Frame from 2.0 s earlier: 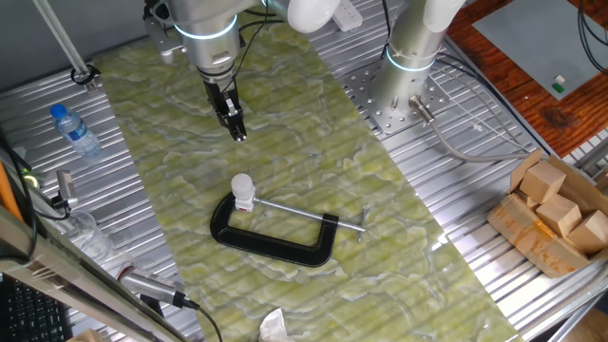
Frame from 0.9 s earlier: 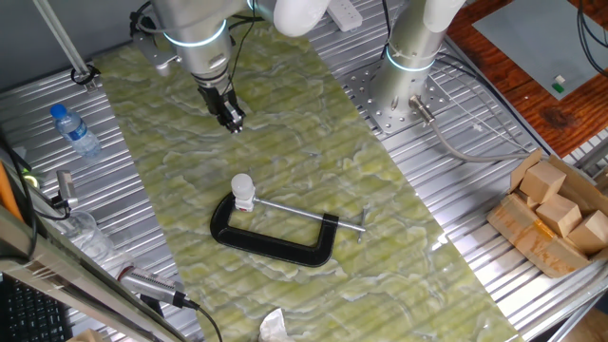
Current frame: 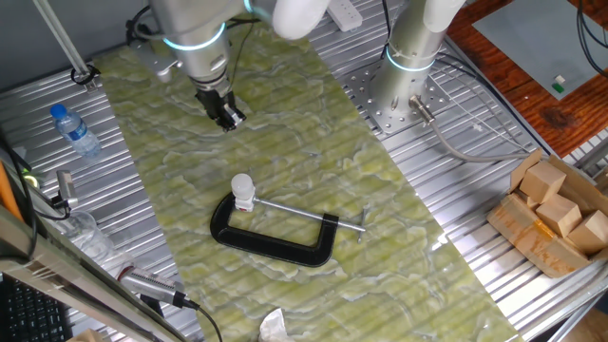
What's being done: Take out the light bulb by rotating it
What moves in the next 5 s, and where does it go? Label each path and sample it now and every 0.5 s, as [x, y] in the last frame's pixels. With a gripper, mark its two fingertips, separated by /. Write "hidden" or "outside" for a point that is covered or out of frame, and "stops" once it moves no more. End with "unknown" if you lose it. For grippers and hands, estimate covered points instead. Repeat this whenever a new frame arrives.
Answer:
gripper: [232, 129]/[232, 129] [231, 130]/[231, 130] [231, 130]/[231, 130] [231, 130]/[231, 130] [239, 151]/[239, 151] [251, 172]/[241, 167] [253, 176]/[238, 169] [252, 178]/[240, 169] [254, 185]/[240, 172] stops

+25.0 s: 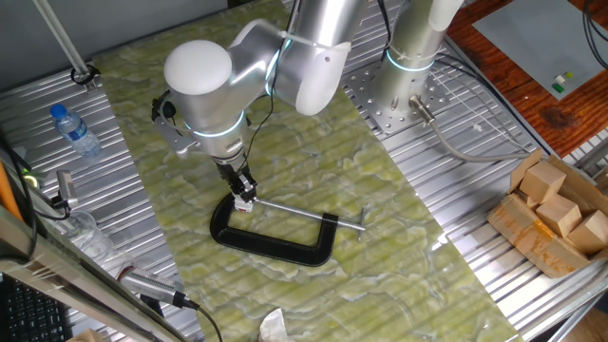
gripper: [252, 197]/[239, 181] [251, 196]/[240, 183] [253, 194]/[239, 185] [255, 191]/[237, 187] [256, 189]/[237, 190] [256, 187]/[238, 192] [256, 187]/[238, 192] [259, 187]/[232, 192] stops

